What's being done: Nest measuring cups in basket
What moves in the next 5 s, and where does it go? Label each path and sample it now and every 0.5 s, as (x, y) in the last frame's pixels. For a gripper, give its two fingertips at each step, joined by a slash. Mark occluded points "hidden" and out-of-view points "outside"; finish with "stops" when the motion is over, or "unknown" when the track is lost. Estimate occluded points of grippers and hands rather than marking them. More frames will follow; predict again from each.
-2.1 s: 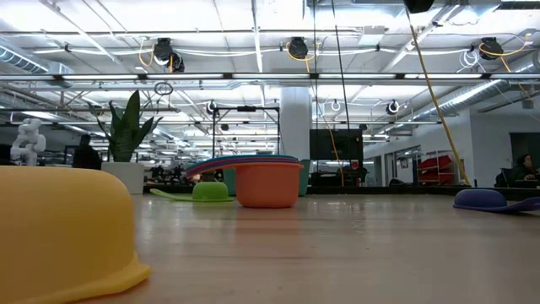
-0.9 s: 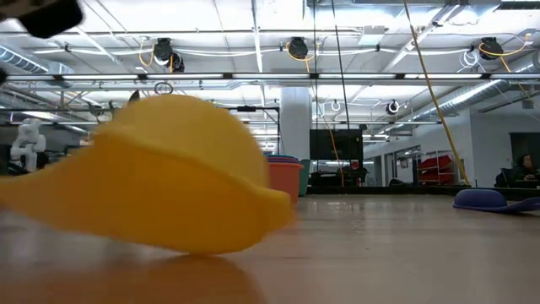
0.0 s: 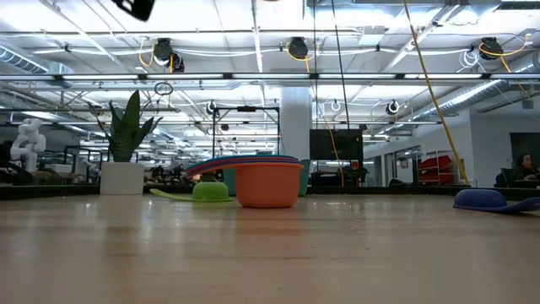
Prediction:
yellow measuring cup: hidden (267, 42) (262, 88) (253, 108) (246, 122) (249, 137) (252, 152) (255, 164) stops
robot's left gripper: outside (206, 46)/(205, 45) (210, 84)/(209, 83) (204, 97)/(204, 96) (198, 105)/(198, 104) (201, 116)/(200, 113) (204, 125)/(202, 115) (206, 149)/(205, 134) (216, 107)/(214, 94) (204, 117)/(214, 109) (216, 160)/(226, 161)

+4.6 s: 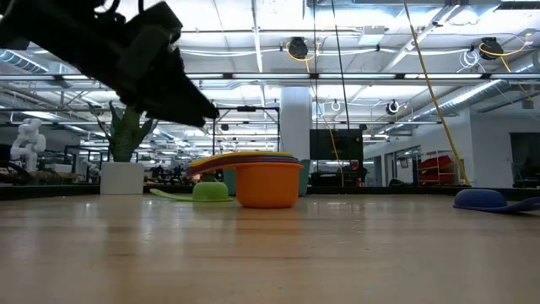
robot's left gripper: (205, 123)/(217, 115) (218, 160)/(228, 160) (221, 134)/(234, 125) (223, 123)/(239, 116) (226, 125)/(243, 114) (224, 131)/(241, 123) (231, 152)/(245, 151) (227, 161)/(243, 167) (239, 143)/(245, 150) (235, 150)/(219, 161) (244, 153)/(223, 162)
robot's right gripper: outside outside outside outside outside (408, 18)/(393, 22) (407, 15)/(392, 20) (407, 15)/(392, 20) (407, 15)/(392, 19) (407, 12)/(392, 17) (409, 11)/(394, 16)

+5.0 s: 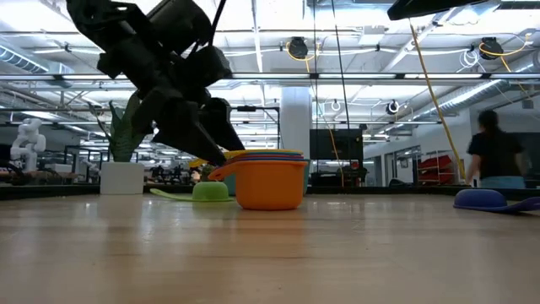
yellow measuring cup: (257, 160) (261, 160) (265, 159) (269, 159) stops
green measuring cup: (202, 193) (202, 193) (202, 193) (202, 193) (202, 193) (202, 193) (202, 193) (202, 193) (203, 193) (206, 192) (222, 185)
orange measuring cup with nested cups: (265, 182) (268, 182) (271, 182) (274, 182) (276, 182) stops
robot's left gripper: (244, 153)/(223, 162) (246, 177)/(220, 187) (242, 172)/(232, 173) (237, 166)/(229, 169) (229, 168)/(219, 168) (230, 165)/(225, 164) (205, 115)/(194, 116) (172, 151)/(163, 166) (158, 174)/(140, 190) (170, 187)/(156, 200) (175, 195)/(174, 196)

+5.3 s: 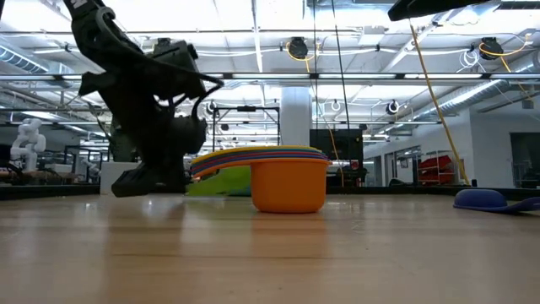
green measuring cup: (231, 181) (241, 110) (250, 51) (249, 35) (249, 19) (247, 42) (246, 80) (249, 107) (259, 113) (264, 134) (269, 151)
robot's left gripper: (186, 190)/(185, 190) (204, 144)/(204, 144) (204, 81)/(203, 80) (202, 33)/(202, 32) (198, 25)/(197, 24) (185, 37)/(185, 35) (184, 77)/(184, 76) (195, 108)/(195, 106) (208, 106)/(208, 105) (204, 126)/(203, 122) (217, 145)/(213, 134)
robot's right gripper: (410, 12)/(394, 16) (386, 18)/(377, 22) (387, 22)/(376, 27) (386, 21)/(375, 25) (389, 26)/(377, 30) (391, 31)/(379, 34) stops

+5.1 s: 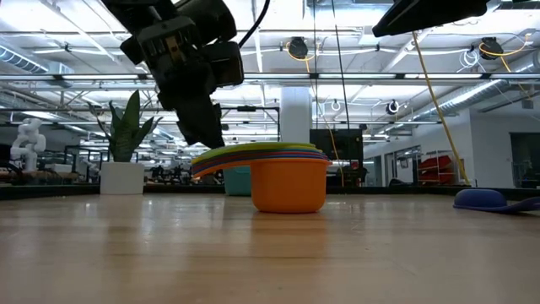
robot's left gripper: (220, 148)/(215, 136) (227, 96)/(209, 72) (247, 135)/(244, 128) (240, 149)/(239, 146) (235, 152)/(235, 153) (228, 103)/(229, 101) (218, 136)/(224, 133) (220, 166)/(224, 168) (219, 172)/(219, 171) (221, 171)/(222, 168) (227, 166)/(230, 163)

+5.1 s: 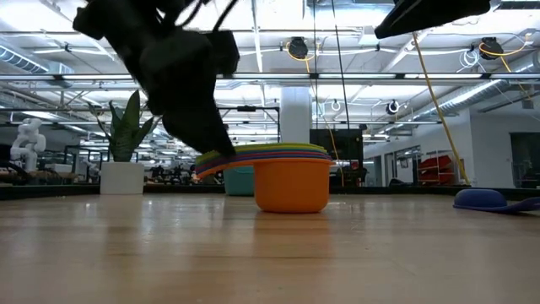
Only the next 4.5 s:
small blue-purple measuring cup: (491, 202) (491, 202) (491, 202) (491, 202) (491, 202) (491, 202) (491, 202) (491, 201) (491, 201) (506, 203)
robot's left gripper: (227, 162)/(231, 155) (228, 78)/(227, 66) (246, 53)/(248, 41) (255, 15)/outside (238, 8)/outside stops
robot's right gripper: (394, 30)/(381, 33) (424, 44)/(414, 55) outside outside outside outside/(534, 176) outside/(534, 185) (537, 206)/(519, 196) (511, 197)/(494, 186) (500, 202)/(499, 201)

